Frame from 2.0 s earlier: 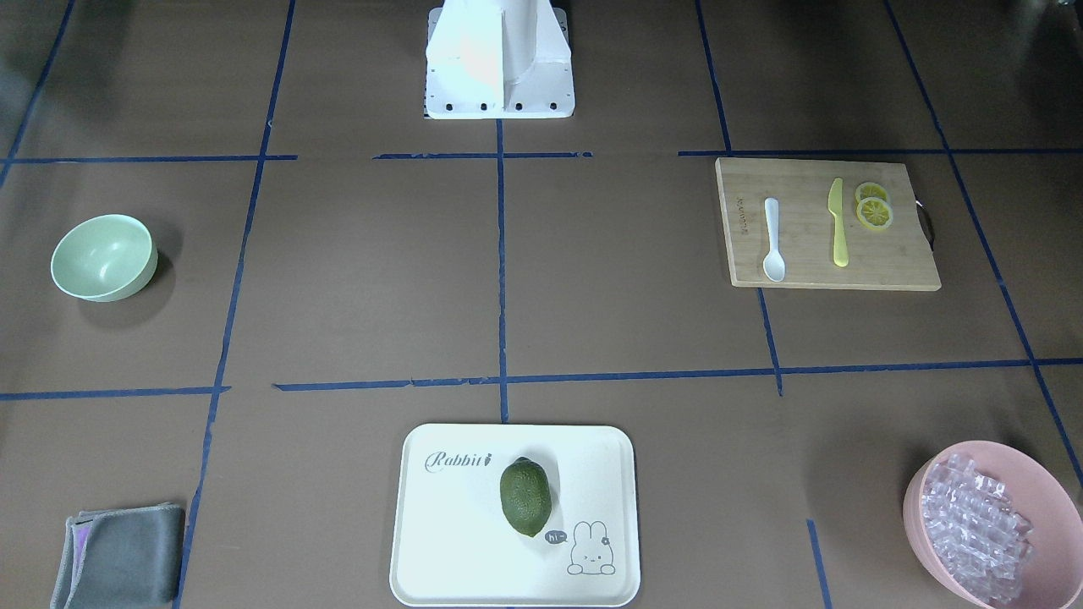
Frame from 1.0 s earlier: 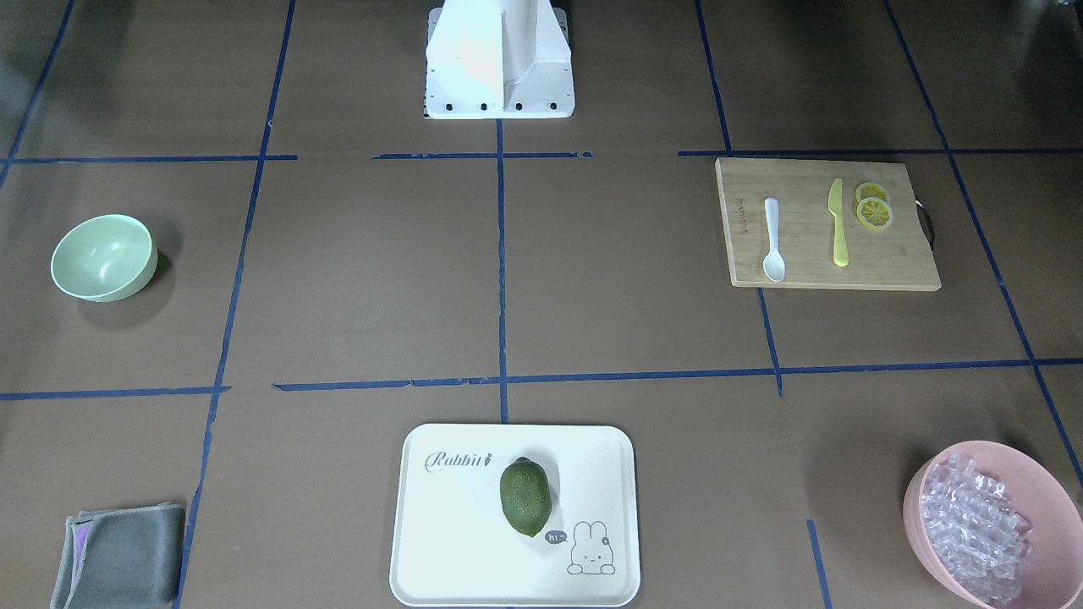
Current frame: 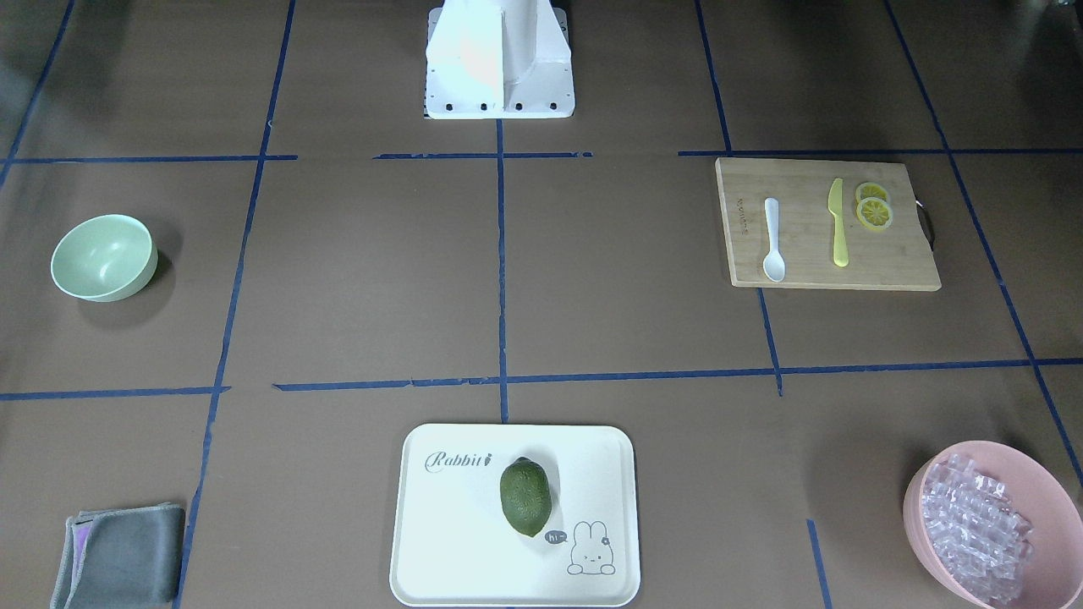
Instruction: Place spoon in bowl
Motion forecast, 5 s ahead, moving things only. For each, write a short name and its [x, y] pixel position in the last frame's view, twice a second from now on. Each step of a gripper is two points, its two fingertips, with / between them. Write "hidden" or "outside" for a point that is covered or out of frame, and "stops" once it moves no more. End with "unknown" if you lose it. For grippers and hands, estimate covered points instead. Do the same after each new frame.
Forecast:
mint green bowl: [105, 259] [105, 259] [105, 259] [108, 258] [114, 257] [166, 240] [254, 236] [353, 241] [452, 245] [495, 249] [496, 251]
robot's right gripper: outside outside [70, 261]/[11, 268] [93, 265]/[42, 272] [85, 267]/[71, 270] [116, 250]/[114, 250] [259, 232]/[257, 232] [418, 223]/[416, 223] [455, 242]/[452, 241] [462, 244]/[459, 243] [475, 244]/[455, 241]

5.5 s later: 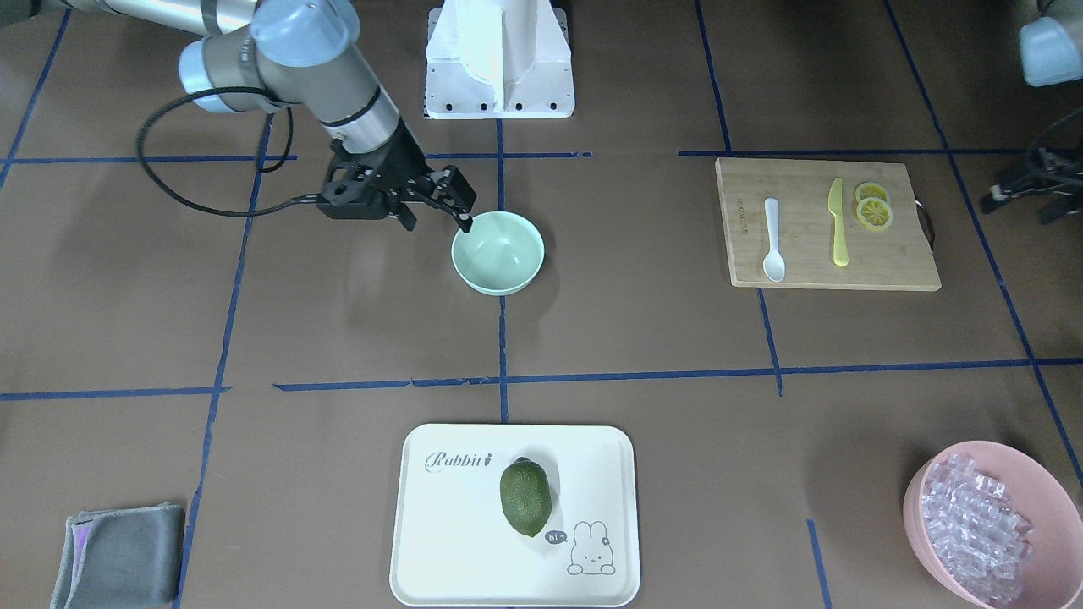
white plastic spoon: [773, 242] [773, 242] [773, 242] [773, 242] [773, 242] [764, 242] [725, 243] [664, 242] [554, 238] [508, 233] [506, 236]
robot's left gripper: [1042, 219]/[988, 209] [890, 235]/[834, 226] [807, 240]/[752, 226] [800, 240]/[748, 228] [798, 245]/[753, 234] [782, 244]/[766, 241] [767, 239]/[758, 237] [671, 236]/[661, 234] [557, 231]/[547, 229] [516, 227]/[505, 224] [533, 229]/[484, 217]
robot's right gripper: [467, 228]/[420, 227] [361, 222]/[309, 221] [292, 223]/[237, 225] [283, 225]/[227, 227] [284, 227]/[228, 229] [283, 228]/[228, 229] [284, 229]/[228, 230] [264, 237]/[207, 238] [254, 253]/[195, 255] [251, 258]/[192, 261] [258, 265]/[198, 268]

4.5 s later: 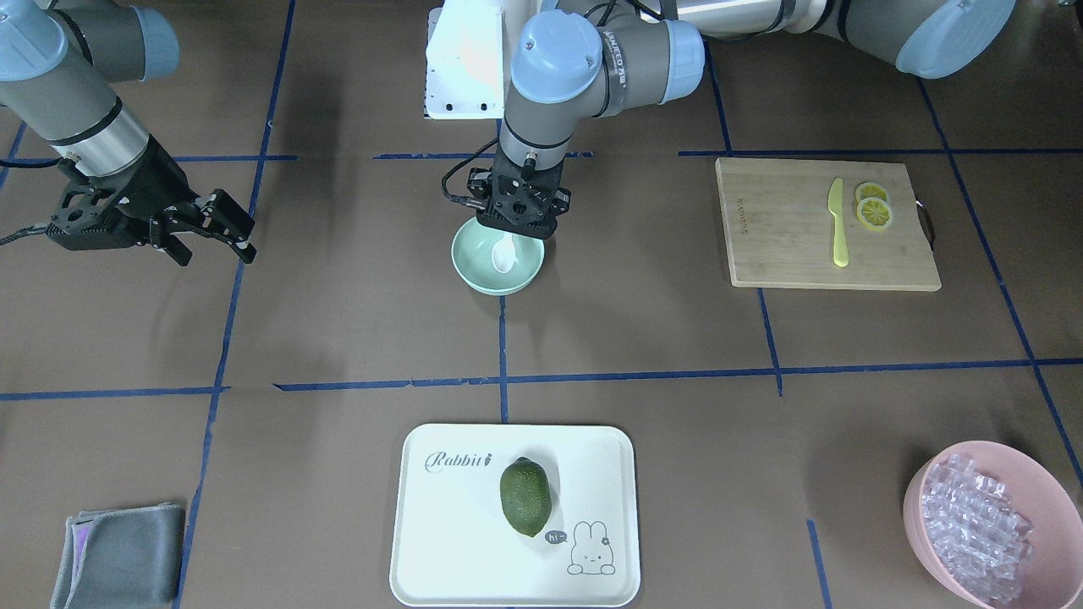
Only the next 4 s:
robot's left gripper: [516, 227]/[506, 224] [533, 229]/[484, 217] [656, 253]/[594, 238] [824, 272]/[760, 255] [1016, 279]/[948, 259] outside outside outside outside
robot's right gripper: [251, 258]/[192, 261] [257, 264]/[197, 268] [256, 247]/[197, 252] [141, 247]/[81, 249] [5, 244]/outside outside outside stops

